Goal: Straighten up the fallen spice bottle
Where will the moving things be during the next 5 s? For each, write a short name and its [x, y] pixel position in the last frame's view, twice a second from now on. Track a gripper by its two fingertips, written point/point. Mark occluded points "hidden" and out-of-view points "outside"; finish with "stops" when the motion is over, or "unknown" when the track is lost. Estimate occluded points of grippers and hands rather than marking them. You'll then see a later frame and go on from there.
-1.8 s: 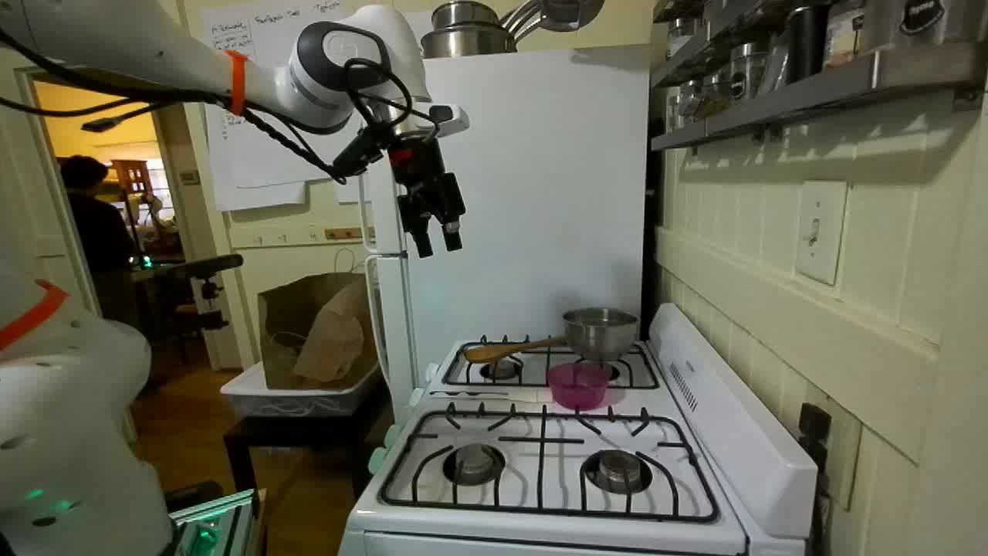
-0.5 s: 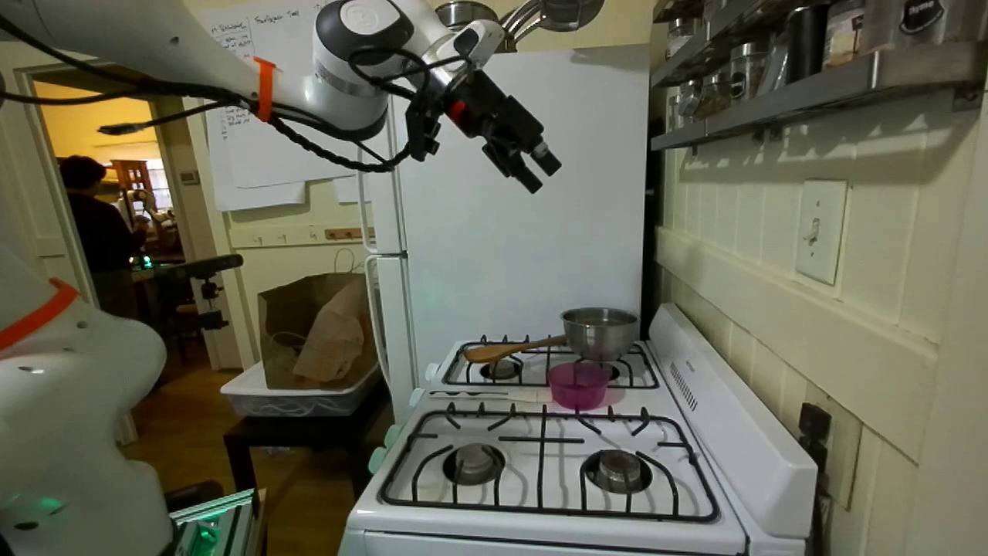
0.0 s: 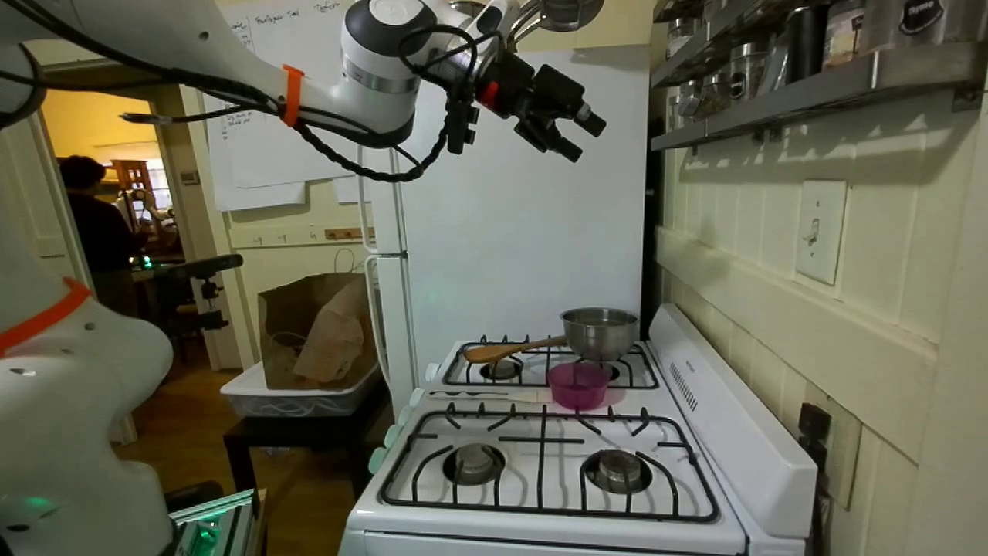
gripper: [603, 130]/[581, 157] [607, 128]/[588, 153] [645, 114]/[628, 137] [671, 103]/[652, 124] [685, 95]/[664, 114] [694, 89]/[672, 106] [698, 94]/[676, 109] [686, 86]/[664, 110] [688, 79]/[671, 106] [680, 69]/[665, 96] [668, 66]/[661, 90]

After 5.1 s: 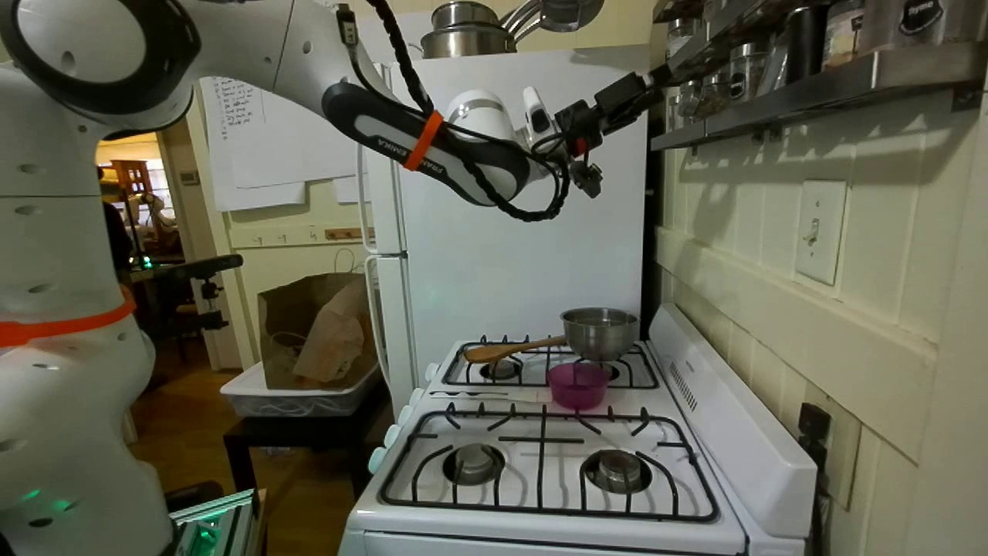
gripper: [669, 70]/[661, 92] [677, 86]/[668, 106] [648, 88]/[641, 107] [662, 89]/[656, 108] [679, 90]/[672, 109] [689, 89]/[682, 109] [707, 88]/[698, 103] [712, 90]/[704, 102] [710, 75]/[701, 86] [705, 47]/[696, 60] [718, 60]/[708, 71]

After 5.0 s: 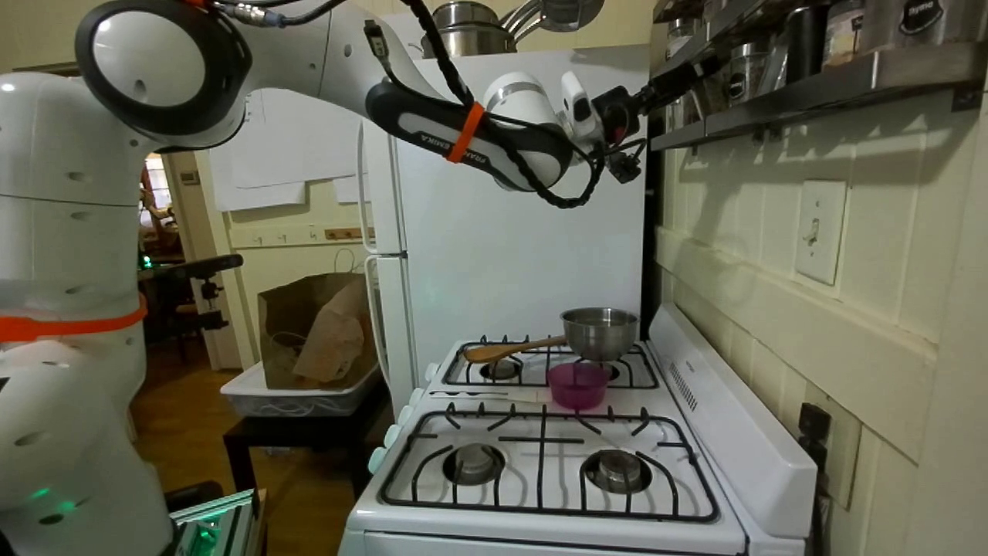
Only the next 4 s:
gripper: [718, 60]/[708, 71] [723, 59]/[713, 68] [729, 58]/[718, 66] [740, 58]/[728, 66] [741, 61]/[728, 69] [719, 81]/[695, 93] [671, 81]/[652, 95] [586, 94]/[571, 98] [485, 81]/[475, 82]

